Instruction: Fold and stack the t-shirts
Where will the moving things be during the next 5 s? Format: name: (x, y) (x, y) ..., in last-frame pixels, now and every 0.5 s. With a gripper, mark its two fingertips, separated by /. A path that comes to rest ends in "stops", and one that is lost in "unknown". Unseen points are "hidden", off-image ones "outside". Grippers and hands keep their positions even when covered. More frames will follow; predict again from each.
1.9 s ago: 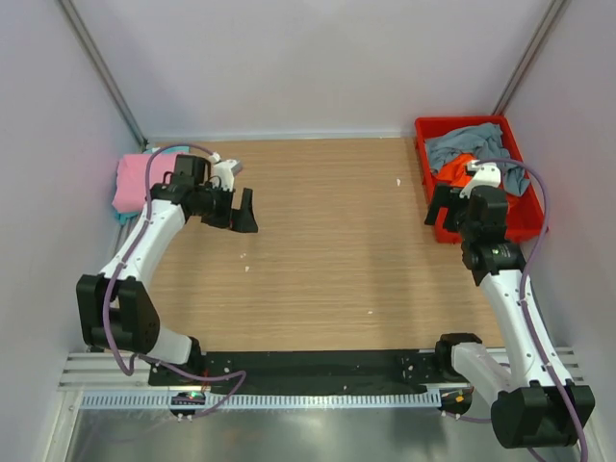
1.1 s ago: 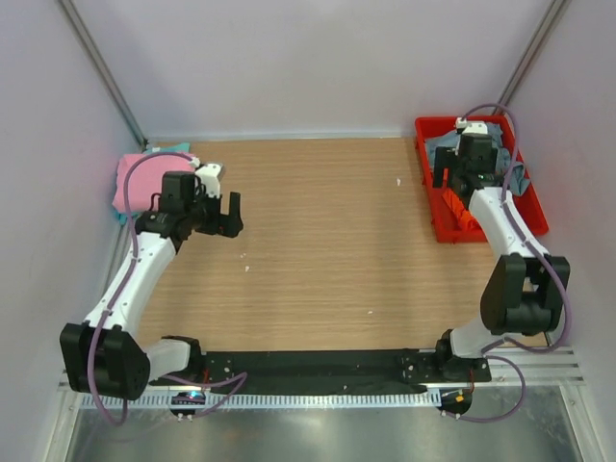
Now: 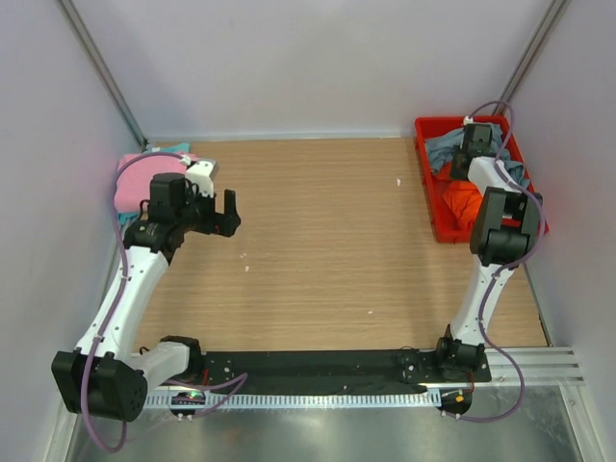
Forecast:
orange t-shirt: (474, 193) (474, 193) (434, 193) (407, 223) (380, 254) (372, 266) (372, 266) (380, 252) (371, 253) (360, 256) (351, 258)
robot's left gripper: (207, 213)/(239, 220) (207, 213)/(239, 219) (207, 215)/(239, 220) (215, 218)/(244, 224) (267, 234)/(285, 237) (295, 264)/(308, 277) (300, 296)/(310, 301) (306, 310)/(306, 310) (324, 318)/(324, 318) (326, 290)/(325, 313) (252, 208)/(273, 227)
robot's right gripper: (459, 178)/(459, 178) (476, 149)/(476, 149) (430, 79)/(430, 79) (400, 110)/(400, 110) (398, 197)/(398, 197) (394, 217)/(394, 217) (397, 215)/(397, 215) (392, 181)/(392, 181) (335, 133)/(335, 133) (350, 152)/(370, 143) (332, 193)/(348, 181)

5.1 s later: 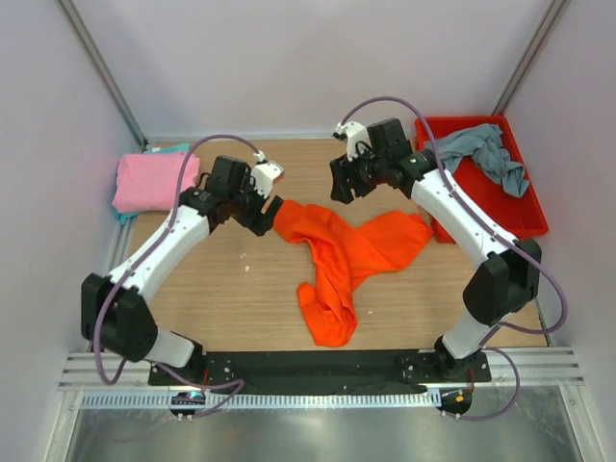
robot's left gripper: (252, 209)/(272, 226) (258, 205)/(273, 208) (264, 208)/(275, 208) (271, 209)/(275, 209) (295, 214)/(296, 214) (346, 212)/(356, 220) (252, 192)/(272, 199) (248, 217)/(267, 226) stops
robot's right gripper: (332, 196)/(347, 185) (319, 222)/(331, 207) (331, 224)/(345, 207) (334, 226)/(348, 210) (345, 218)/(360, 202) (361, 207)/(379, 192) (372, 211)/(390, 208) (367, 227)/(380, 230) (365, 224)/(377, 225) (354, 228)/(366, 227) (374, 249)/(386, 248)

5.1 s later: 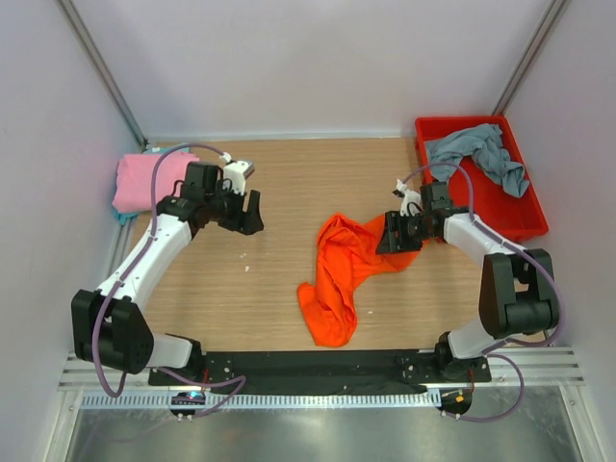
orange t-shirt: (356, 267) (356, 267) (356, 267) (356, 267) (356, 267) (356, 267) (358, 260) (377, 248) (381, 257) (402, 274) (410, 277)
robot's left gripper: (243, 219)/(263, 226) (241, 218)/(261, 225) (243, 219)/(262, 226) (242, 219)/(261, 226) (241, 219)/(261, 226) (241, 220)/(261, 226) (241, 220)/(261, 226) (282, 207)/(295, 206) (343, 240)/(352, 235) (371, 228)/(371, 228) (339, 185)/(343, 178)
robot's right gripper: (376, 252)/(388, 251) (374, 259)/(384, 260) (376, 251)/(387, 250) (374, 260)/(384, 260) (374, 261)/(381, 261) (374, 260)/(379, 260) (386, 202)/(386, 202) (438, 149)/(438, 149) (463, 188)/(463, 188) (489, 199)/(489, 199) (490, 205)/(490, 205)

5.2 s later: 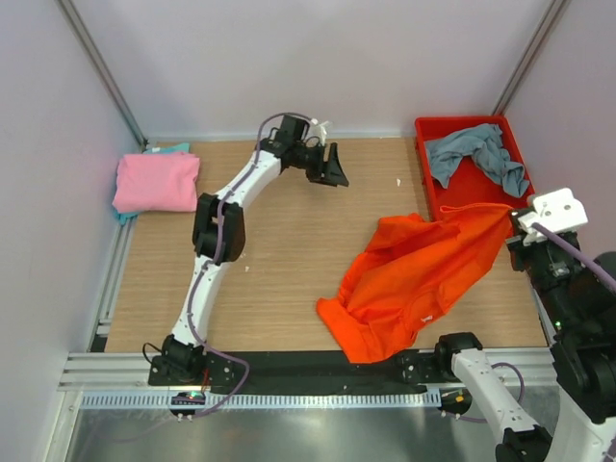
orange t-shirt: (412, 277) (435, 288) (426, 268) (381, 220) (297, 186) (301, 203) (304, 220) (306, 231) (306, 231) (306, 231) (304, 219)
robot's left gripper: (339, 186)/(350, 185) (359, 233)/(371, 236) (343, 247)/(355, 250) (236, 217)/(251, 218) (240, 222)/(253, 221) (243, 229)/(256, 231) (257, 271)/(267, 283) (265, 285)/(273, 298) (273, 281)/(280, 295) (276, 288)/(277, 290) (263, 218)/(263, 218)
robot's right gripper: (512, 206)/(512, 206) (567, 221)/(567, 221) (513, 173)/(513, 173) (338, 112)/(338, 112) (413, 82)/(413, 82) (395, 165)/(395, 165) (410, 174)/(410, 174) (405, 177)/(405, 177) (404, 178)/(404, 178) (407, 180)/(407, 180) (431, 158)/(431, 158)

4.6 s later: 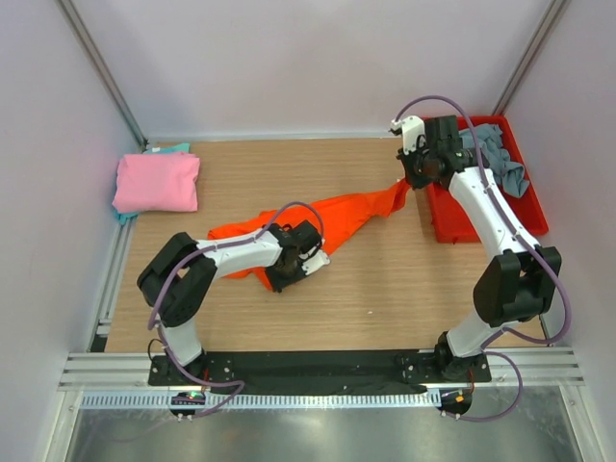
orange t-shirt: (306, 231) (303, 217) (323, 177) (337, 161) (344, 187) (351, 168) (333, 236) (325, 234) (317, 227) (310, 220) (310, 225)
robot's left gripper: (276, 289)/(276, 289) (254, 196)/(254, 197) (213, 130)/(213, 130) (167, 91)/(168, 91) (181, 105)/(182, 105) (113, 105)/(114, 105) (153, 135)/(153, 135) (220, 207)/(220, 207) (226, 195)/(227, 195) (218, 163)/(218, 163) (217, 179)/(217, 179)
robot's right gripper: (408, 180)/(408, 180) (437, 149)/(437, 149) (485, 97)/(485, 97) (516, 73)/(516, 73) (522, 83)/(522, 83) outside (542, 105)/(542, 105) (419, 165)/(419, 165) (401, 160)/(401, 160) (397, 134)/(397, 134) (401, 151)/(401, 151)

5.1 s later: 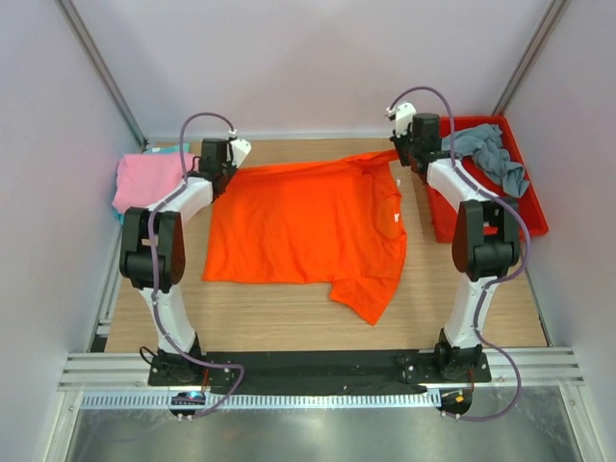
orange t-shirt: (310, 226) (310, 228) (310, 235) (310, 242) stops
robot's left gripper: (215, 178)/(215, 178) (215, 189)/(215, 189) (216, 205)/(216, 206) (216, 211)/(216, 211) (196, 194)/(219, 205) (217, 202)/(235, 208) (227, 214)/(242, 218) (219, 230)/(234, 235) (217, 211)/(233, 215) (220, 209)/(235, 212) (225, 200)/(239, 203)
robot's right gripper: (404, 150)/(404, 150) (407, 165)/(407, 165) (407, 189)/(407, 189) (400, 208)/(401, 208) (395, 201)/(407, 195) (383, 209)/(394, 206) (377, 208)/(388, 205) (379, 214)/(389, 211) (380, 203)/(390, 201) (380, 206)/(390, 203) (385, 198)/(395, 196)

